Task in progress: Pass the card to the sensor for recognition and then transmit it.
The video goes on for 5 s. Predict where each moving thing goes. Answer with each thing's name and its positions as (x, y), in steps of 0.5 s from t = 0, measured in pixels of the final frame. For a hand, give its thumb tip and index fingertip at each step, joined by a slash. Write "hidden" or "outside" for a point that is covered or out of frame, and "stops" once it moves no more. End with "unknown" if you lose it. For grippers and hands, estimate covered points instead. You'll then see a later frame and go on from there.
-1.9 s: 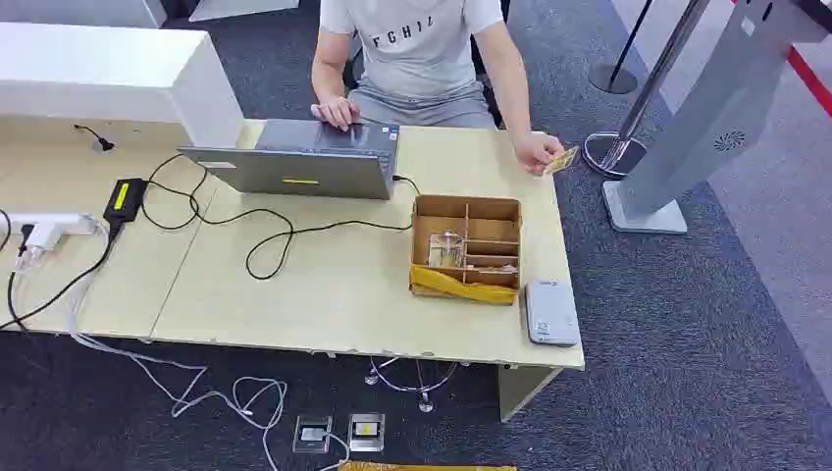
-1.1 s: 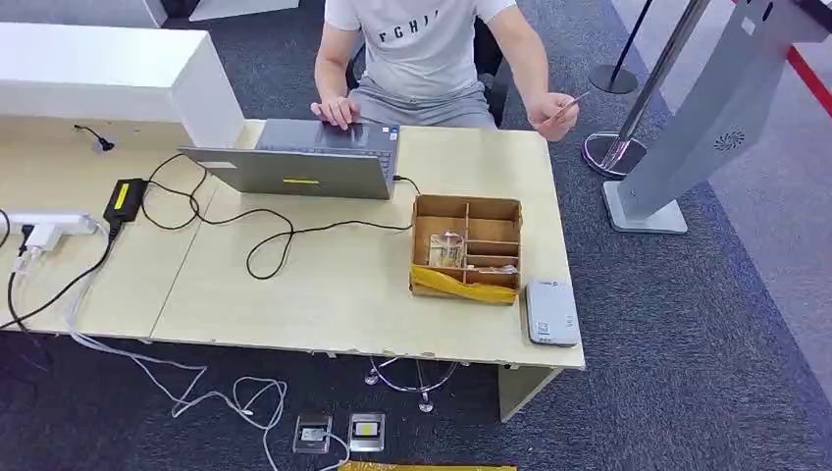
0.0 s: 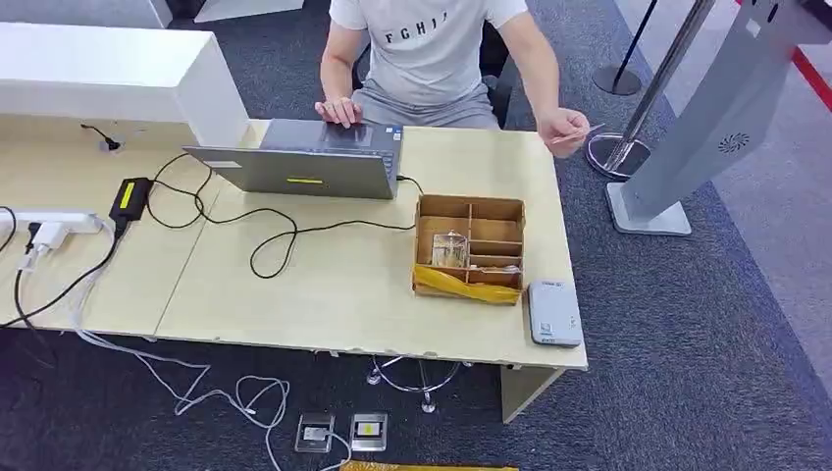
yellow card: (577, 134) (566, 128) (560, 181) (561, 223) (567, 220) (572, 241) (577, 270) (581, 299) (592, 274) (605, 237) (590, 198)
human hand on the right: (578, 133)/(588, 129) (569, 126)/(581, 123) (557, 169)/(572, 168) (558, 208)/(570, 207) (549, 202)/(564, 199) (530, 194)/(545, 193) (510, 188)/(522, 190) (490, 182)/(500, 188) (485, 180)/(494, 187) (484, 180)/(493, 187) (491, 124)/(504, 141)
five-fingered robot hand: outside (614, 211)/(650, 115) (572, 237)/(594, 149) (551, 242)/(565, 176) (556, 230)/(554, 203) (564, 249)/(561, 231) (572, 278)/(572, 260) (580, 307)/(583, 288) (587, 283)/(588, 264) (595, 246)/(591, 227) (578, 207)/(570, 190)

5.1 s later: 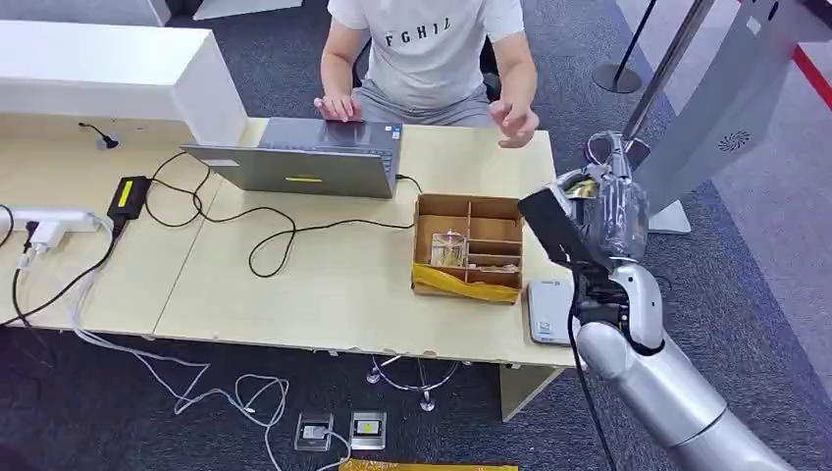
yellow card: (586, 190) (565, 202) (524, 178) (478, 144) (469, 154) stops
human hand on the right: (493, 111)/(507, 129) (524, 167)/(537, 186) (509, 162)/(519, 176) (482, 142)/(487, 150) (477, 148)/(480, 159) (472, 151)/(476, 163) stops
five-fingered robot hand: (573, 199)/(564, 182) (557, 215)/(549, 196) (532, 231)/(540, 184) (504, 247)/(532, 165) (503, 255)/(527, 176) (496, 270)/(515, 196) (485, 285)/(500, 211) (477, 293)/(489, 220) stops

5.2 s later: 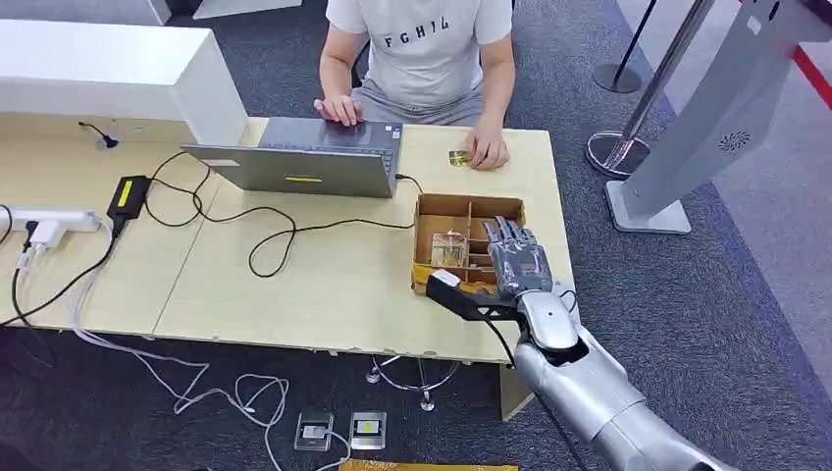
five-fingered robot hand: (477, 289)/(487, 223) (497, 276)/(506, 238) (505, 275)/(515, 244) (511, 277)/(521, 248) (510, 291)/(526, 221) (502, 288)/(518, 217) (489, 286)/(502, 217) (481, 286)/(493, 220) (487, 280)/(499, 235) (489, 272)/(499, 252) (485, 277)/(495, 252)

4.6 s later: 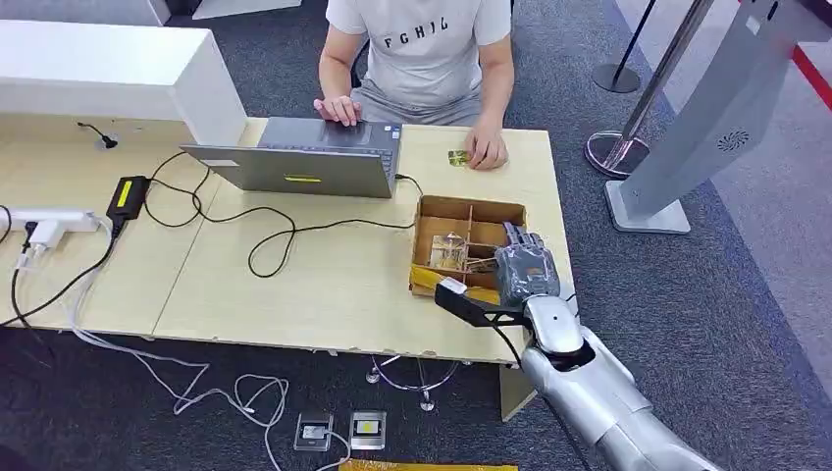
tan patterned card: (489, 263) (487, 269) (487, 269) (487, 269) (488, 269) (488, 266) (489, 263) (482, 237) (466, 199) (456, 198) (460, 185)
human hand on the right: (468, 150)/(473, 165) (468, 150)/(473, 165) (468, 150)/(473, 165) (468, 150)/(473, 165) (468, 150)/(473, 165) (468, 150)/(473, 165) (468, 150)/(473, 165) (467, 142)/(475, 155) (462, 134)/(474, 145) (445, 155)/(459, 167) (447, 165)/(460, 175)
five-fingered robot hand: (487, 272)/(498, 252) (485, 278)/(494, 252) (481, 282)/(491, 235) (476, 285)/(486, 222) (468, 286)/(474, 226) (474, 278)/(480, 239) (481, 271)/(485, 252) (473, 244)/(474, 221) (458, 206)/(452, 182) stops

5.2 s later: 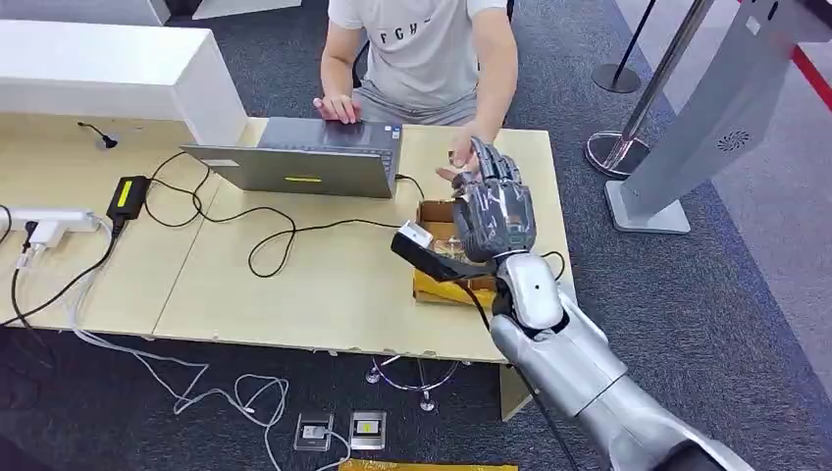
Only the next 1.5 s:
tan patterned card: (468, 174) (468, 154) stops
human hand on the right: (458, 163)/(468, 170) (467, 143)/(475, 152) stops
five-fingered robot hand: (460, 211)/(458, 181) (487, 216)/(504, 147) (584, 222)/(622, 157) (678, 318)/(738, 286)

